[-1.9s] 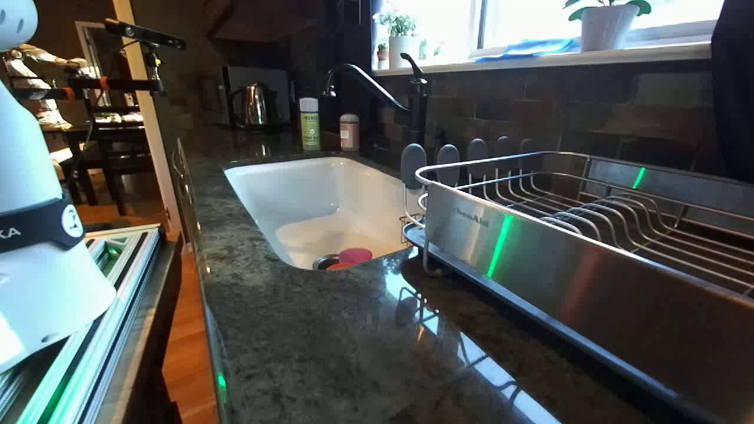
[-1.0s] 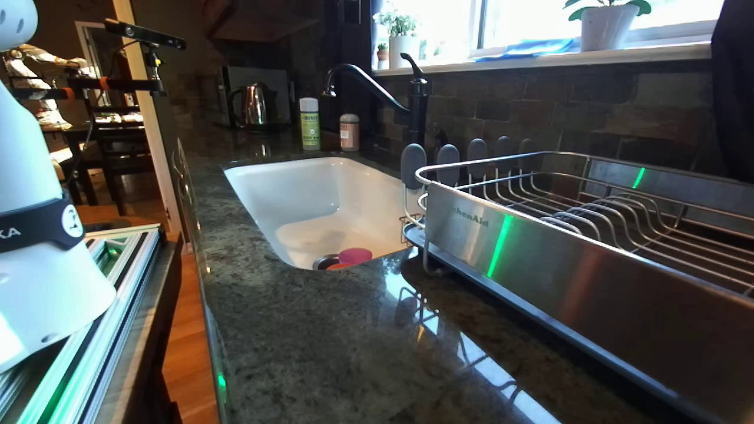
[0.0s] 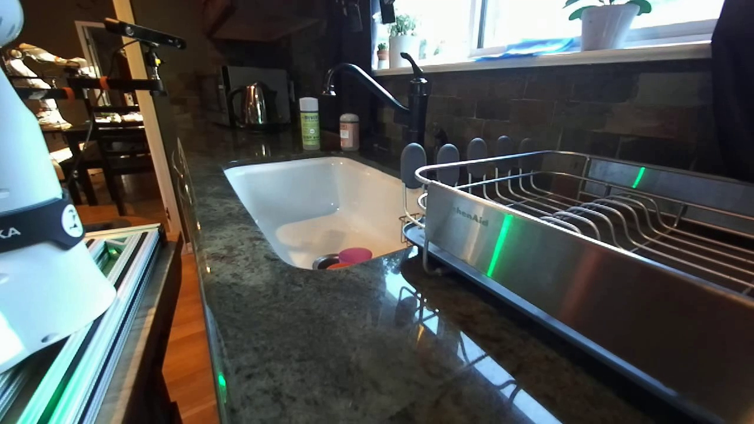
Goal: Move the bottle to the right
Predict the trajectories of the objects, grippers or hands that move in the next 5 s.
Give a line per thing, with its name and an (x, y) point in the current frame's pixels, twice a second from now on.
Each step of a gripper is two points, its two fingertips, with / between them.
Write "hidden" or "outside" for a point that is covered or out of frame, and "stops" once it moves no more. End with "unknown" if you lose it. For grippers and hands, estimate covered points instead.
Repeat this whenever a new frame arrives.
gripper: (390, 24)/(359, 32) (369, 31)/(337, 38) (354, 38)/(324, 41) (351, 44)/(321, 47) (341, 63)/(314, 66) (334, 62)/(307, 64) (334, 61)/(308, 64) (318, 60)/(292, 61) (306, 75)/(280, 75) (311, 79)/(285, 79) (323, 86)/(299, 86)

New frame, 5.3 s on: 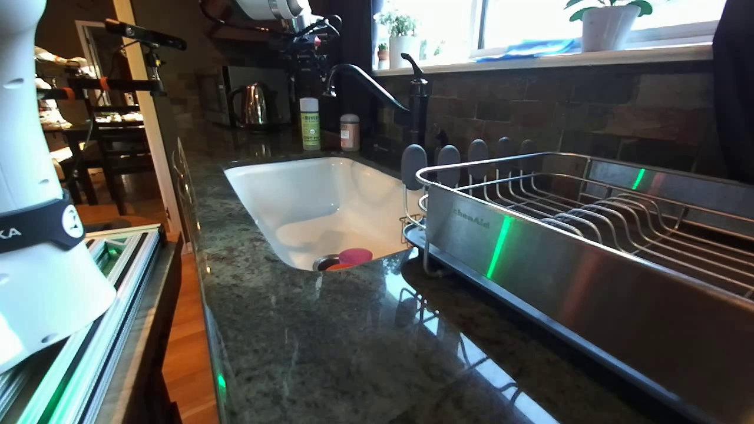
green-labelled soap bottle: (310, 121) (310, 121) (309, 121) (308, 119) (290, 103) (272, 88) (257, 74) (257, 73) (257, 72) (270, 65) (288, 56)
gripper: (324, 86)/(301, 86) (320, 89)/(301, 89) (315, 93)/(302, 93) (312, 94)/(304, 94) (303, 73)/(295, 73) (275, 51)/(268, 51) (260, 39)/(253, 39) (257, 32)/(251, 33) (261, 35)/(256, 36) (250, 14)/(247, 16) outside

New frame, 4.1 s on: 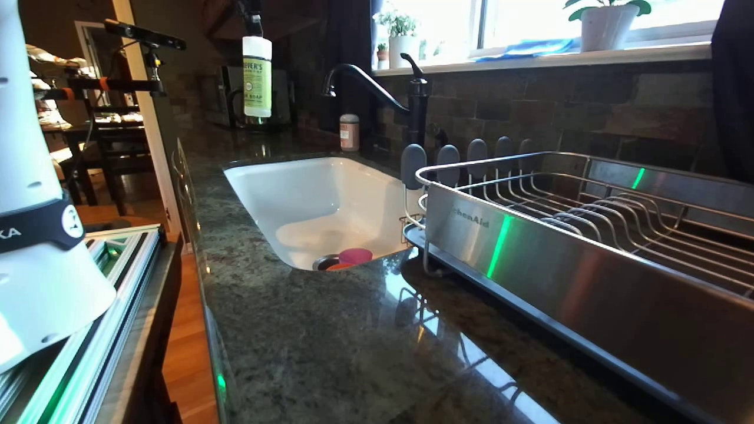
green-labelled soap bottle: (257, 72) (275, 63) (293, 53) (314, 46) (382, 64) (442, 81) (460, 83) (477, 105) (480, 124) (481, 139) (478, 146)
gripper: (260, 32)/(256, 33) (249, 6)/(248, 8) outside outside outside (450, 27)/(442, 30) (462, 27)/(454, 30) (484, 58)/(475, 59) (489, 84)/(481, 83) (488, 96)/(480, 95) (486, 105)/(479, 104)

